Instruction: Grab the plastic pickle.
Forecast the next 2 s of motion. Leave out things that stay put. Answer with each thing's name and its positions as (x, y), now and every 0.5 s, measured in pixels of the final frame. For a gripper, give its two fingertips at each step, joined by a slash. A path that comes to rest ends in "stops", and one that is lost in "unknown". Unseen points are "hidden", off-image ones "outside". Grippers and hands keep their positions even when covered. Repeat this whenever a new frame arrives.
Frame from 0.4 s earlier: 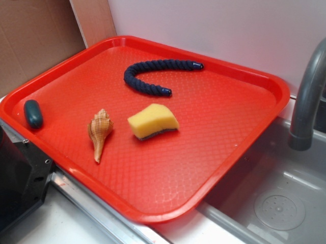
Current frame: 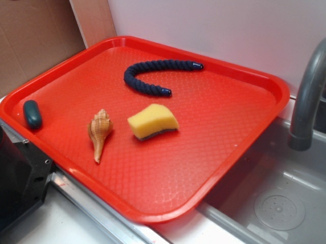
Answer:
dark green plastic pickle: (33, 114) (34, 114) (40, 115) (46, 115) (52, 116)
robot's right gripper: outside/(16, 2) (12, 42)/(49, 44) (1, 88)/(41, 80) (27, 114)/(63, 108) (50, 114)/(76, 113)

